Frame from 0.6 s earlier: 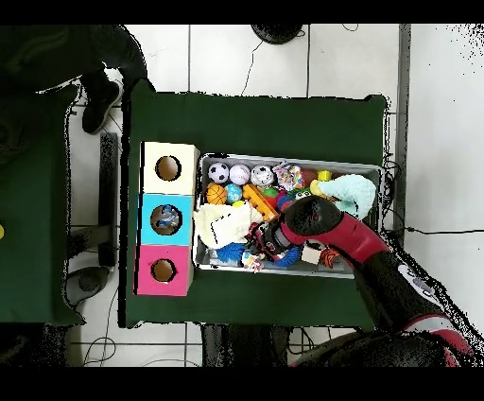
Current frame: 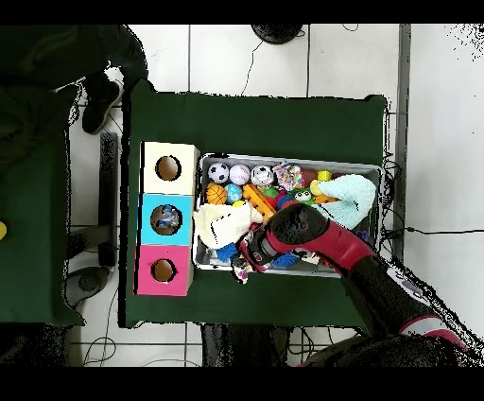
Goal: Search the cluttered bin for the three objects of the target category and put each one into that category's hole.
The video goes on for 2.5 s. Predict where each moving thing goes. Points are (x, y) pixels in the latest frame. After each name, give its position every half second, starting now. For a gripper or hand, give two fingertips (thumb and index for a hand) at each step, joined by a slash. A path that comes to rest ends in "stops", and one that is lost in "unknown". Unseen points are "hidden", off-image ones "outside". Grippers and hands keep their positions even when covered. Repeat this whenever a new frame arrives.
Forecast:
multicolored patterned cube: (243, 269) (244, 268) (247, 267) (249, 267) (253, 256) (256, 255)
yellow cup: (2, 230) (5, 255) stops
human hand: outside (8, 257)/(1, 263) (2, 213)/(2, 230) outside outside outside
gripper: (238, 263)/(238, 263) (232, 267)/(233, 268) (227, 264)/(237, 275) (228, 263)/(240, 273) (235, 246)/(248, 253) (242, 237)/(255, 243)

